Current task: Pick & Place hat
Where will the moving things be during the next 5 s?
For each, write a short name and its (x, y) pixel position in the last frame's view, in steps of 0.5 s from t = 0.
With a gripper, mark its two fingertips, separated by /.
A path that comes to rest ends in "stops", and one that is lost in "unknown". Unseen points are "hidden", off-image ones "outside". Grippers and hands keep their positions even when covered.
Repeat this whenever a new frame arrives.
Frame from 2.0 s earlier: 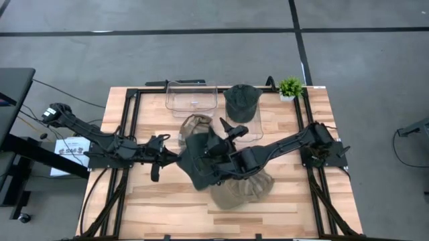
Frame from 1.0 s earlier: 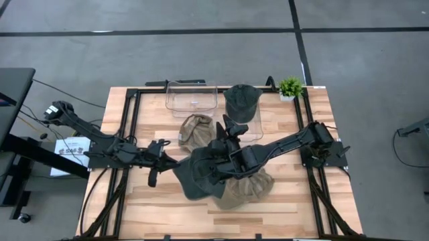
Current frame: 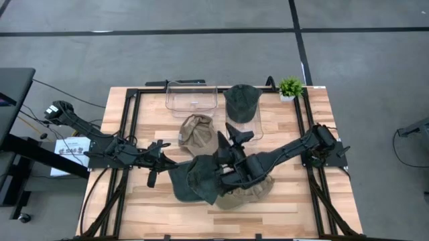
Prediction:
dark green cap: (196, 179) (195, 180) (194, 178) (194, 179) (197, 171) (199, 164) (200, 160) (199, 157) (199, 154) stops
robot's left gripper: (178, 165)/(178, 166) (178, 165)/(178, 166) (180, 161)/(180, 162) (180, 164)/(179, 164) (181, 161)/(181, 161) (183, 148)/(182, 148) (183, 143)/(183, 143) (183, 139)/(183, 140) (183, 135)/(182, 136) stops
robot's right gripper: (219, 131)/(226, 123) (218, 167)/(223, 155) (213, 219)/(213, 204) (203, 221)/(197, 206) (223, 184)/(218, 171) (246, 164)/(243, 151) (247, 164)/(245, 151) (244, 151)/(245, 142) (237, 149)/(238, 141) (220, 151)/(221, 143) (217, 156)/(218, 149)

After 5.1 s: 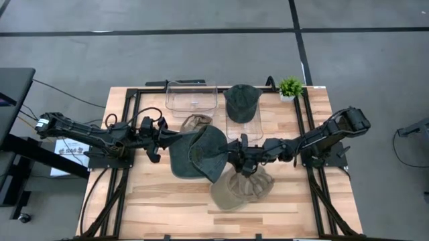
dark green cap: (199, 153) (199, 153) (203, 154) (216, 155) (218, 151) (235, 141) (243, 144) (246, 141) (247, 135) (249, 129) (244, 102)
robot's left gripper: (182, 135)/(182, 135) (182, 135)/(182, 135) (182, 135)/(182, 136) (183, 135)/(183, 140) (185, 137)/(184, 143) (188, 141)/(188, 146) (189, 142)/(189, 147) stops
robot's right gripper: (217, 158)/(218, 150) (218, 154)/(219, 148) (219, 150)/(219, 150) (219, 150)/(219, 150) (223, 144)/(223, 144) (240, 133)/(240, 133) (252, 131)/(252, 131) (252, 148)/(252, 148) (253, 122)/(253, 122) (258, 118)/(258, 118) (254, 101)/(254, 101)

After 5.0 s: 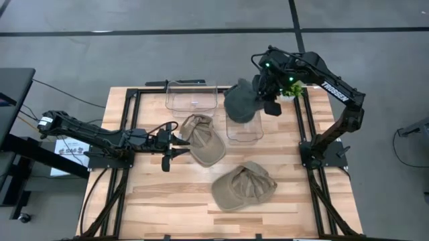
dark green cap: (243, 101) (248, 110) (244, 113) (244, 111) stops
robot's right gripper: (254, 101)/(254, 101) (255, 98)/(255, 98) (249, 105)/(249, 105) (247, 102)/(247, 102) (251, 104)/(251, 104) (249, 99)/(249, 99) (250, 100)/(250, 100) (251, 101)/(251, 101) (253, 100)/(253, 100) (246, 99)/(246, 99) (246, 102)/(246, 102)

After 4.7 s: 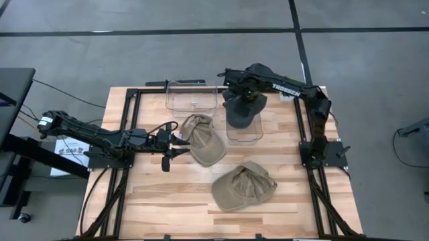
robot's right gripper: (248, 101)/(248, 101) (244, 100)/(244, 100) (243, 102)/(245, 98) (245, 100)/(247, 94) (244, 99)/(244, 94) (228, 108)/(228, 108) (226, 110)/(226, 110) (225, 102)/(225, 102) (223, 103)/(223, 103) (228, 96)/(228, 96) (255, 91)/(255, 91)

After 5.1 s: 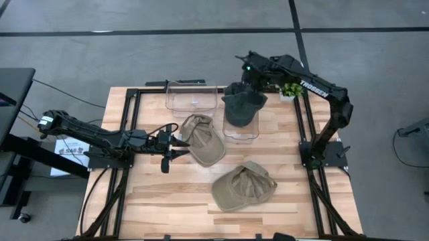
robot's left gripper: (190, 146)/(190, 151) (190, 146)/(190, 151) (190, 146)/(190, 151) (190, 146)/(190, 151) (190, 146)/(190, 151) (191, 148)/(190, 153) (197, 155)/(197, 160) (204, 160)/(204, 164) (211, 174)/(211, 179) (217, 176)/(217, 181) (219, 178)/(219, 182)
robot's right gripper: (254, 85)/(254, 85) (249, 90)/(249, 90) (248, 100)/(248, 100) (246, 102)/(246, 102) (243, 80)/(243, 80) (250, 86)/(250, 86) (252, 121)/(252, 121) (247, 151)/(247, 151) (250, 172)/(250, 172) (261, 189)/(261, 189) (262, 189)/(262, 189)

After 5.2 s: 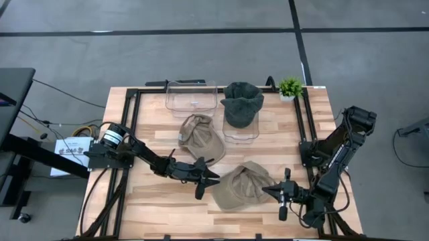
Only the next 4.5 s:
tan cap: (244, 186) (244, 185) (244, 185) (243, 185) (243, 185) (244, 189) (244, 193) (241, 192) (234, 189) (227, 186)
robot's left gripper: (219, 178)/(219, 182) (218, 177)/(218, 181) (218, 175)/(218, 179) (217, 177)/(218, 181) (217, 178)/(217, 182) (216, 180)/(216, 180) (218, 179)/(218, 180) (218, 183)/(218, 183) (203, 188)/(203, 188) (196, 174)/(196, 175)
robot's right gripper: (262, 189)/(262, 189) (262, 189)/(262, 189) (262, 190)/(262, 190) (262, 190)/(262, 190) (262, 190)/(262, 190) (262, 190)/(262, 190) (262, 190)/(262, 190) (260, 184)/(260, 184) (257, 174)/(257, 174) (247, 156)/(247, 156)

